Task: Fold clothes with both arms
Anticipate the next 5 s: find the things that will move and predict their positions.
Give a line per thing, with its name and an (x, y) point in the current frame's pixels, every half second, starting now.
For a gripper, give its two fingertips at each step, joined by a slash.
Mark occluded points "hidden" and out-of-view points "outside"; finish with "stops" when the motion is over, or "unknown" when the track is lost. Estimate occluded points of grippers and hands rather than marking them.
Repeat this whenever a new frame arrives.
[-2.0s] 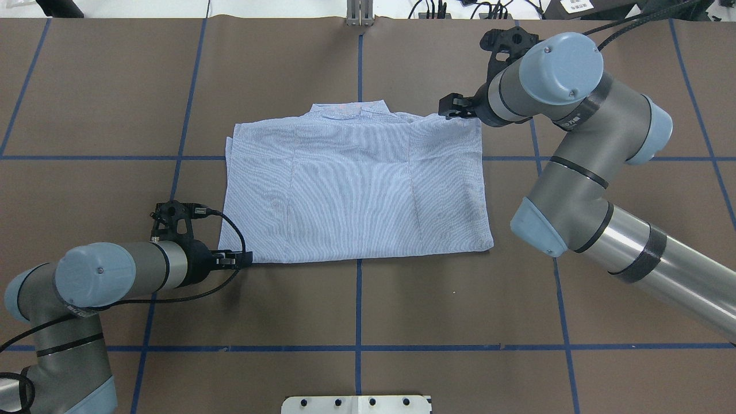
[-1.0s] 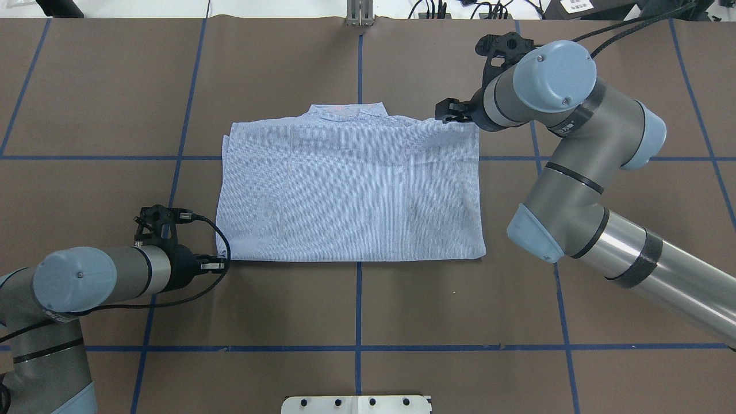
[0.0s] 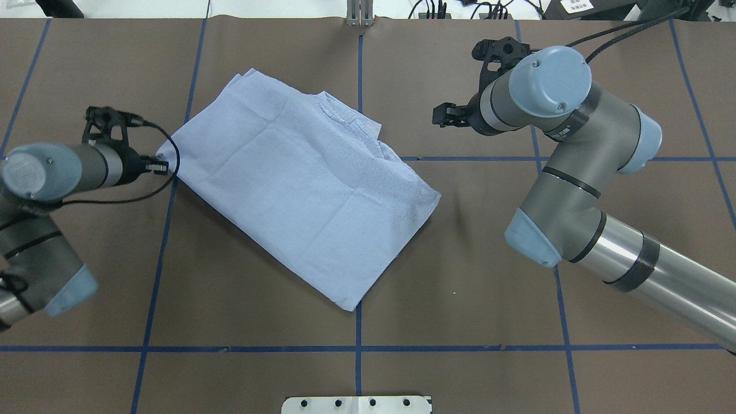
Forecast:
light blue striped shirt: (299, 184) (282, 166) (276, 160) (276, 160) (276, 160) (276, 160) (276, 160) (276, 160) (279, 163) (304, 194) (308, 201)
robot's left gripper: (166, 109)/(166, 109) (188, 66)/(190, 66) (165, 68)/(199, 78) (159, 70)/(197, 81) (159, 70)/(197, 81) (158, 70)/(196, 81) (158, 70)/(196, 82) (158, 70)/(196, 81) (159, 70)/(197, 80) (180, 95)/(217, 97) (226, 211)/(261, 204)
robot's right gripper: (440, 126)/(483, 130) (428, 131)/(472, 136) (376, 160)/(419, 174) (347, 206)/(386, 226) (342, 219)/(377, 239) (346, 221)/(371, 235) (347, 225)/(372, 239) (355, 231)/(356, 231) (361, 233)/(362, 233) (389, 268)/(390, 268) (396, 289)/(397, 289)

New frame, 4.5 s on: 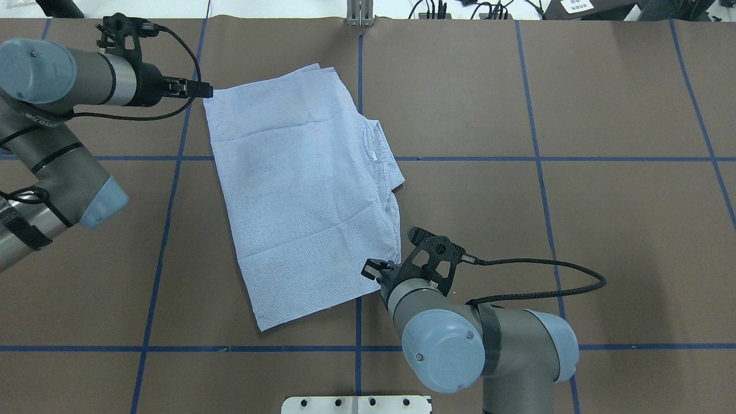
light blue striped shirt: (304, 194) (308, 201) (312, 208) (315, 213) (315, 213) (315, 213) (319, 218) (332, 238) (339, 253) (335, 237) (328, 215)
robot's left gripper: (179, 94)/(216, 97) (226, 209)/(261, 201) (238, 318)/(270, 299) (262, 347)/(279, 328) (270, 349)/(285, 330) (273, 346)/(284, 334) (279, 341)/(280, 341) (286, 338)/(287, 338) (275, 331)/(276, 330) (277, 230)/(277, 230) (262, 171)/(263, 170)
robot's right gripper: (389, 267)/(390, 268) (396, 289)/(397, 289) (399, 287)/(400, 287) (400, 285)/(401, 286) (400, 285)/(401, 285) (400, 284)/(401, 285) (400, 284)/(401, 284) (421, 309)/(421, 309) (430, 320)/(431, 320) (403, 230)/(404, 230) (384, 172)/(385, 173)

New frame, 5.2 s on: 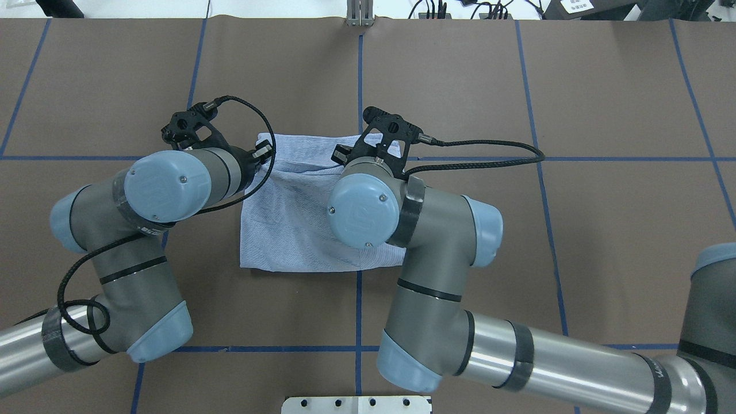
light blue striped shirt: (325, 207) (324, 185) (322, 166) stops
robot's left gripper: (260, 161)/(260, 161) (256, 122)/(257, 121) (257, 97)/(269, 92) (229, 87)/(268, 81) (170, 90)/(211, 96) (69, 74)/(110, 93) outside outside outside outside outside
robot's right gripper: (371, 158)/(372, 158) (369, 131)/(370, 131) (375, 120)/(390, 126) (366, 101)/(406, 114) (372, 113)/(417, 124) (406, 140)/(456, 148) (523, 127)/(577, 123) (688, 126)/outside outside outside outside

